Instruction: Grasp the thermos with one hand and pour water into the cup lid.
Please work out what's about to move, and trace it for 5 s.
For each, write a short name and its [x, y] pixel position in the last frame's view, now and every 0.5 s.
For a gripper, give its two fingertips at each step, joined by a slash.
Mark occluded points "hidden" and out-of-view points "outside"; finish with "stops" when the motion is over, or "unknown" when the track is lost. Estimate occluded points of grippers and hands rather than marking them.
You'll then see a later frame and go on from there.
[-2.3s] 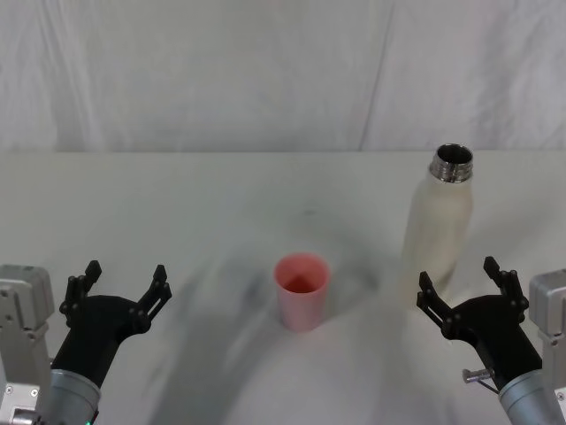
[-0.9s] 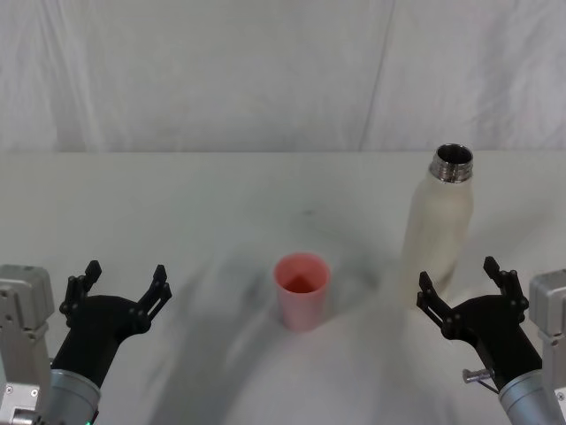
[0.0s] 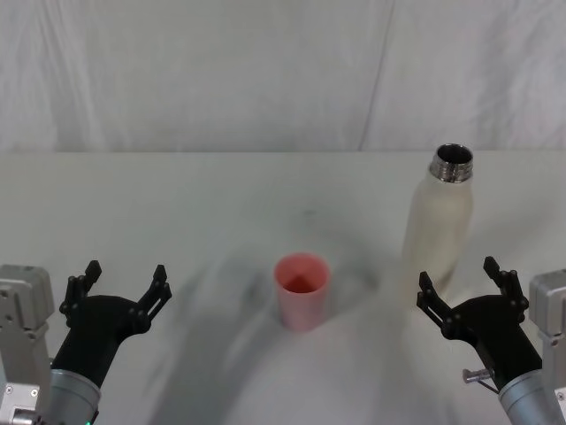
robot's right gripper: [424, 270]/[485, 258] [424, 270]/[485, 258] [423, 272]/[483, 259] [427, 268]/[486, 261] [422, 267]/[477, 258] [409, 269]/[462, 258] [408, 267]/[461, 256] [407, 260]/[458, 248] [404, 254]/[454, 243] [400, 248]/[450, 237] [402, 248]/[449, 238]

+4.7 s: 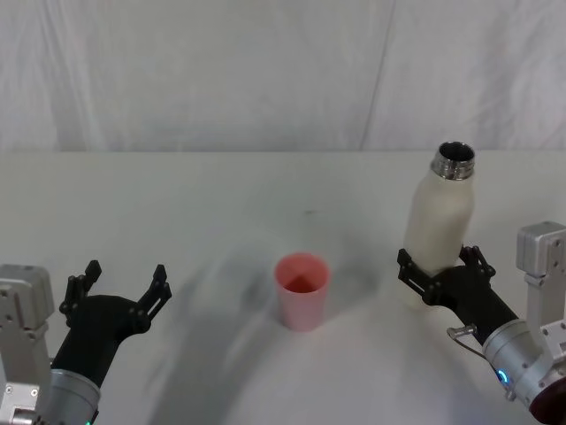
cream thermos bottle: [438, 228] [439, 229] [439, 228] [439, 226] [438, 221] [432, 220] [427, 225] [422, 231] [418, 237] [414, 242] [410, 244]
robot's right gripper: [401, 248]/[449, 237] [402, 248]/[450, 238] [402, 248]/[450, 238] [404, 246]/[452, 234] [407, 246]/[457, 225] [414, 246]/[463, 215] [414, 248]/[460, 211] [417, 256]/[458, 215] [424, 258]/[461, 216] [422, 262]/[455, 219] [414, 263]/[443, 218]

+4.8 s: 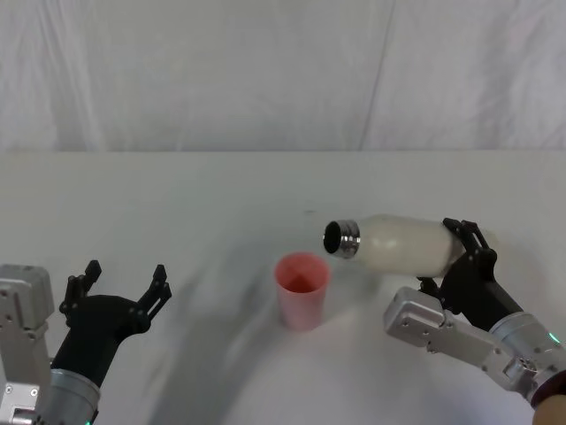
cream thermos bottle: [412, 245] [408, 243] [409, 240] [411, 235] [412, 229] [410, 228] stops
robot's right gripper: [416, 264]/[446, 219] [411, 260]/[439, 215] [414, 255]/[439, 210] [418, 249]/[441, 204] [420, 241]/[441, 196] [419, 239]/[439, 193] [418, 238]/[437, 192] stops

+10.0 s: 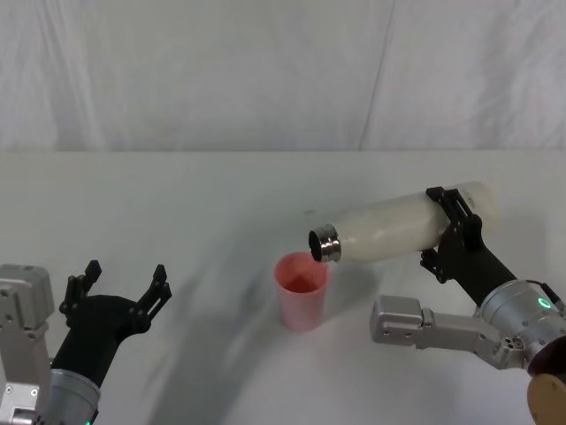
cream thermos bottle: [404, 224] [405, 223] [412, 220] [419, 217] [437, 217] [463, 215] [479, 205] [503, 200] [497, 208] [491, 216] [481, 215]
robot's right gripper: [414, 235]/[430, 189] [414, 235]/[431, 189] [411, 236]/[434, 190] [416, 236]/[450, 191] [436, 238]/[481, 197] [445, 239]/[497, 204] [447, 235]/[500, 208] [460, 226]/[511, 210] [456, 231]/[504, 220] [447, 239]/[494, 229] [441, 238]/[486, 228]

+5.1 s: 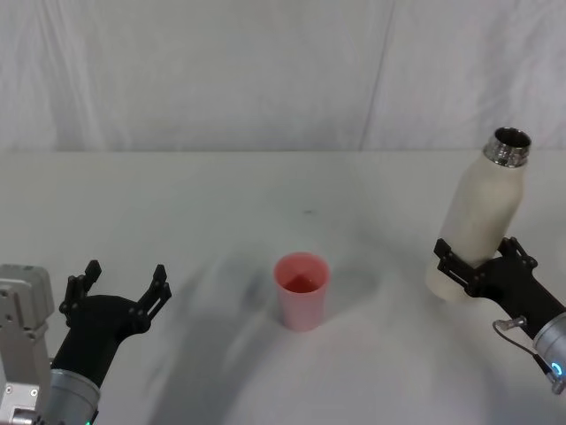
cream thermos bottle: [479, 215] [469, 223] [467, 224] [465, 226] stops
robot's right gripper: [439, 238]/[484, 229] [432, 245]/[476, 233] [429, 247]/[473, 234] stops

